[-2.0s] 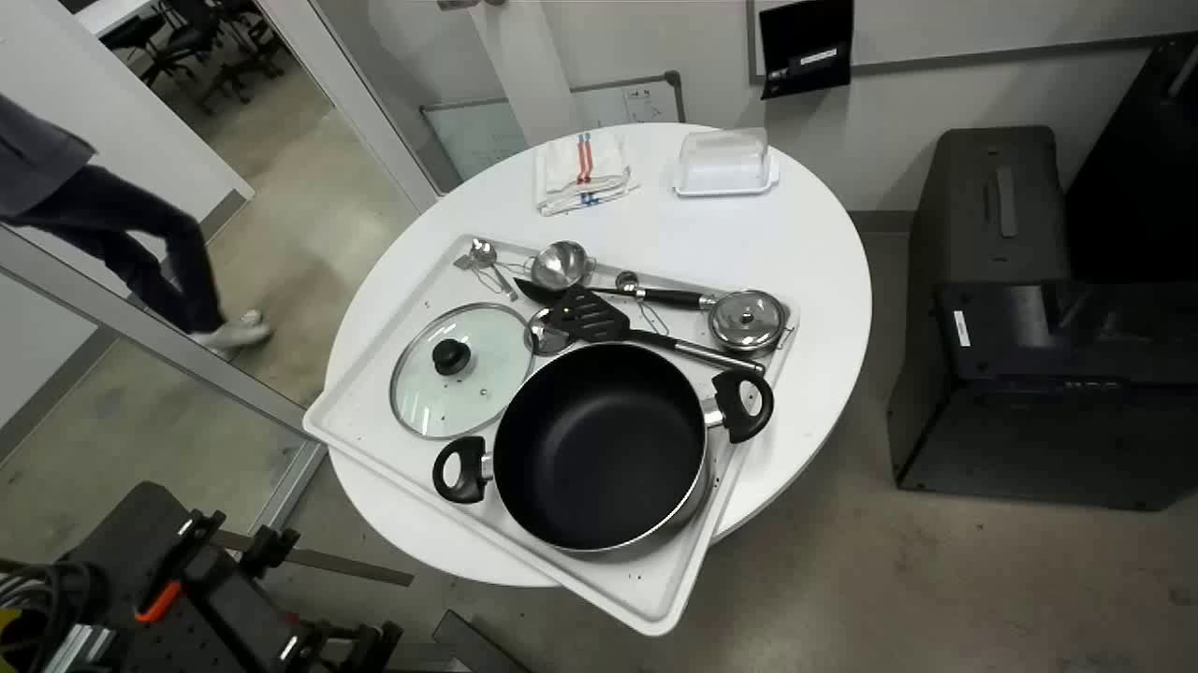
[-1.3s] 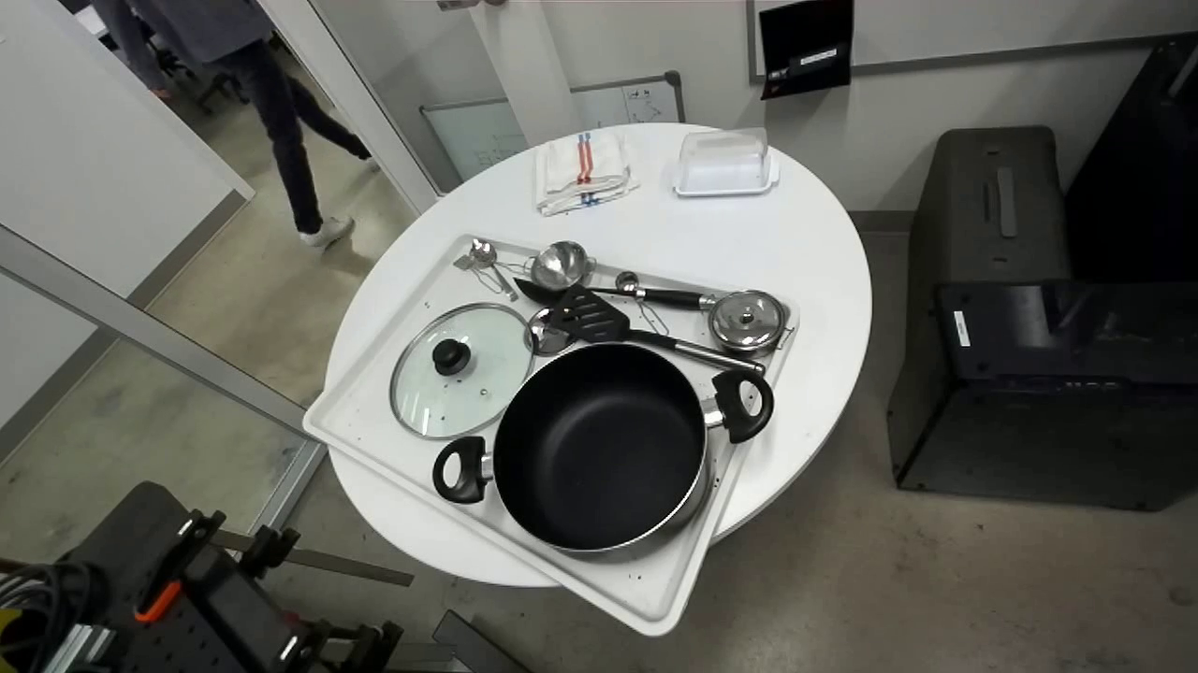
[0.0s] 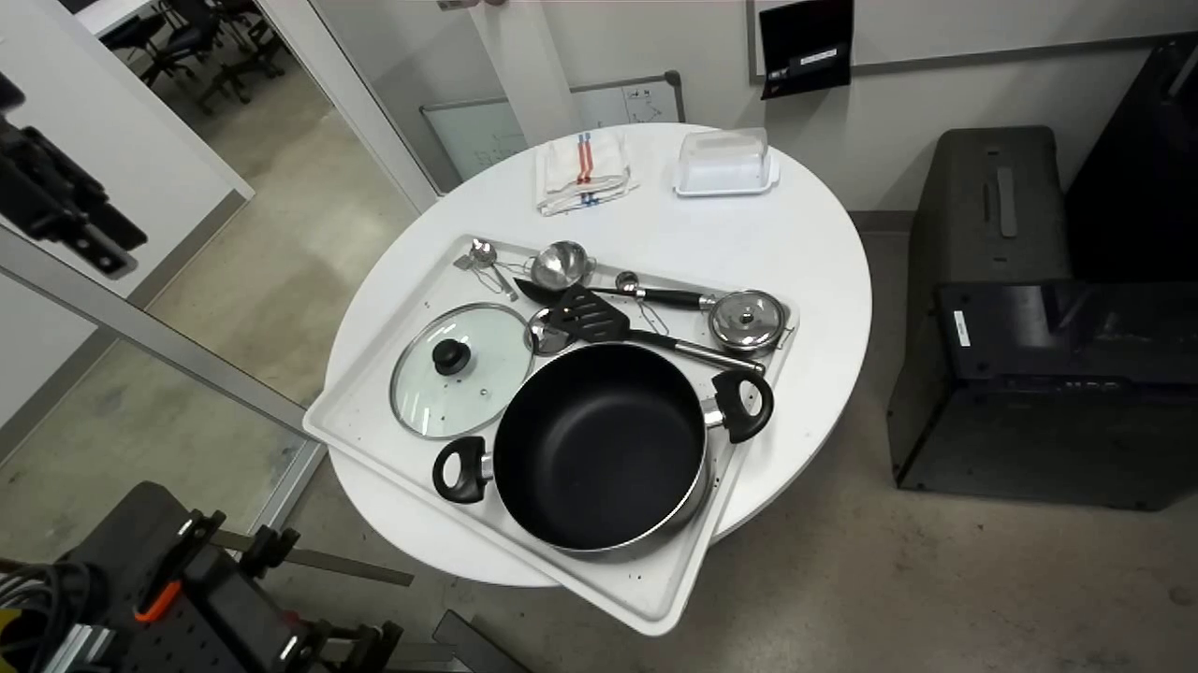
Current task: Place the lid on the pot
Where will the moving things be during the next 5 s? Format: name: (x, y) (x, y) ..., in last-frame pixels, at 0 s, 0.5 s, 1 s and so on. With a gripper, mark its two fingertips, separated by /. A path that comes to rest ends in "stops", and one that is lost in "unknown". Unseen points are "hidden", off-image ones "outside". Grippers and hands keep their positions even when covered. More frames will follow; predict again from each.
gripper: (131, 268)/(143, 243) (272, 285)/(265, 268) (368, 301)/(340, 296) (412, 303)/(377, 311) (437, 316)/(396, 328) (455, 335)/(411, 348) (466, 346)/(422, 359) (472, 347)/(427, 358) (471, 348)/(429, 354) (463, 353)/(439, 356) (462, 352)/(438, 355)

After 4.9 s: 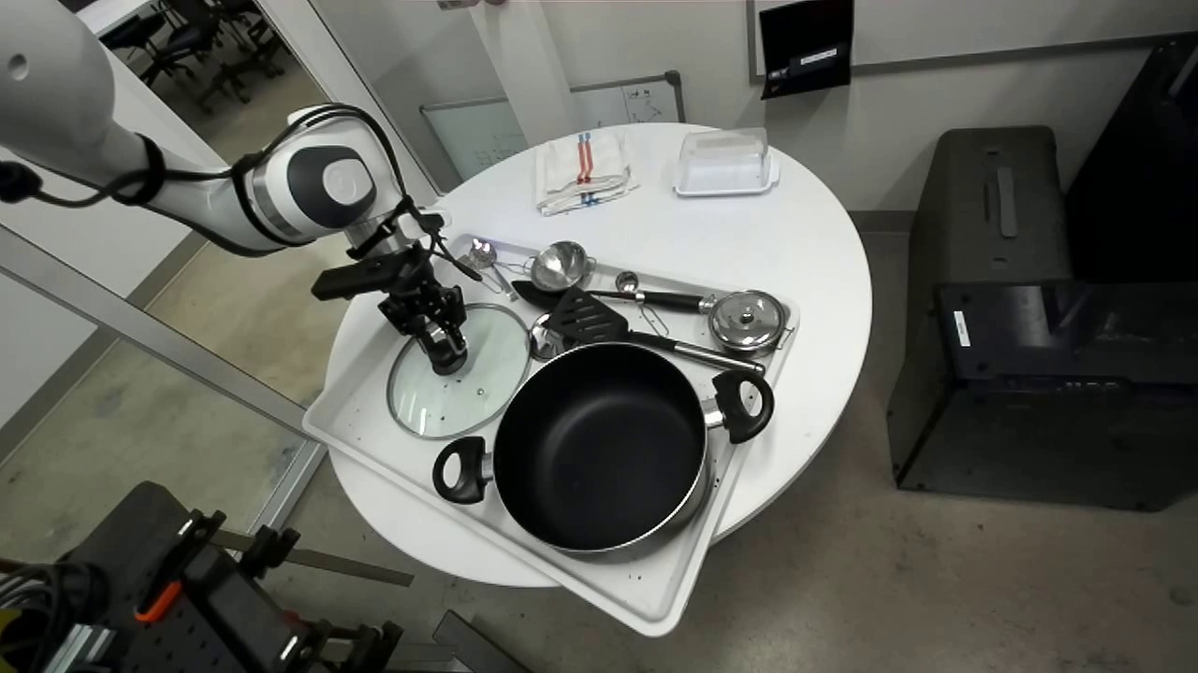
glass lid with black knob: (459, 370) (441, 368) (404, 359) (373, 344) (388, 326) (431, 332) (471, 347) (514, 360) (554, 371) (573, 381) (585, 393)
gripper: (462, 353)/(438, 356) (445, 349)/(421, 352) (408, 339)/(382, 343) (368, 323)/(343, 324) (379, 304)/(356, 299) (422, 319)/(402, 303) (458, 339)/(440, 316) (504, 354)/(489, 326) (550, 363)/(535, 334) (575, 376)/(561, 347) (578, 388)/(564, 360)

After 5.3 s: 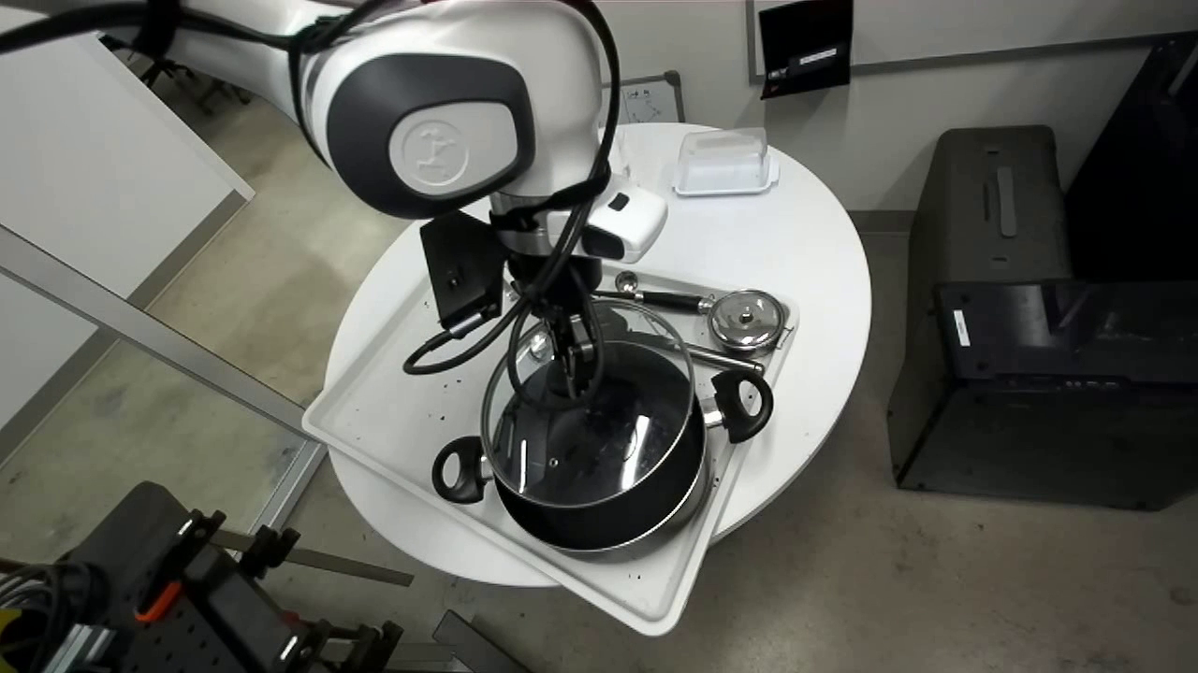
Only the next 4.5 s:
glass lid with black knob: (588, 402) (593, 416) (594, 431) (599, 441) (599, 440) (599, 440) (597, 436) (588, 425) stops
black pot with two handles: (601, 447) (601, 447) (601, 447) (601, 447) (601, 447) (601, 447) (599, 444) (590, 433) stops
gripper: (584, 399)/(570, 369) (589, 413)/(574, 383) (590, 426)/(576, 396) (595, 436)/(580, 406) (592, 441)/(578, 411) (595, 433)/(580, 404) (594, 433)/(578, 404) (586, 421)/(570, 394) (578, 410)/(561, 381) (579, 399)/(550, 350)

